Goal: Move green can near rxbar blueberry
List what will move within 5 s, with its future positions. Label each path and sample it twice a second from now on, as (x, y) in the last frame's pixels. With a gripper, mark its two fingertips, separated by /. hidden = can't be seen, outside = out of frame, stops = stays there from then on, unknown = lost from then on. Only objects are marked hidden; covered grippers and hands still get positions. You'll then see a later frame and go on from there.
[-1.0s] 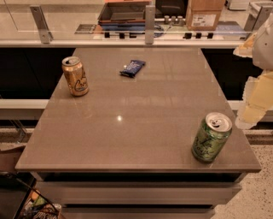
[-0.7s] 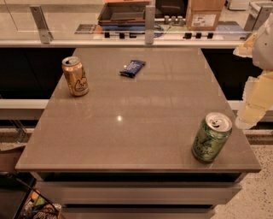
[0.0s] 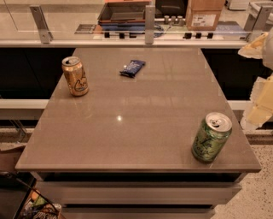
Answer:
green soda can: (212, 138) (212, 138) (212, 138) (212, 138) (212, 138) (212, 138) (212, 138) (211, 137) (210, 135) (209, 133) (208, 133)
white gripper with yellow fingers: (239, 52)/(242, 126) (243, 62)/(246, 135) (240, 74)/(244, 146) (234, 84)/(236, 156) (227, 92)/(227, 163) (221, 99)/(222, 167) (215, 103)/(219, 170) (212, 108)/(215, 165) (207, 121)/(205, 149) (205, 120)/(203, 146) (204, 120)/(202, 145)

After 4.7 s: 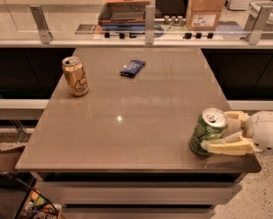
green soda can: (209, 132) (208, 133) (205, 119) (200, 97) (192, 76) (180, 64) (169, 59) (162, 59) (158, 60) (156, 61) (155, 61)
white gripper with yellow fingers: (205, 119)/(202, 145) (204, 120)/(202, 146) (202, 106)/(199, 131) (196, 86)/(193, 108) (188, 67)/(183, 85) (176, 55)/(171, 71) (165, 51)/(161, 65) (159, 51)/(155, 64) (155, 53)/(151, 64) (153, 54)/(148, 65) (152, 54)/(147, 65)

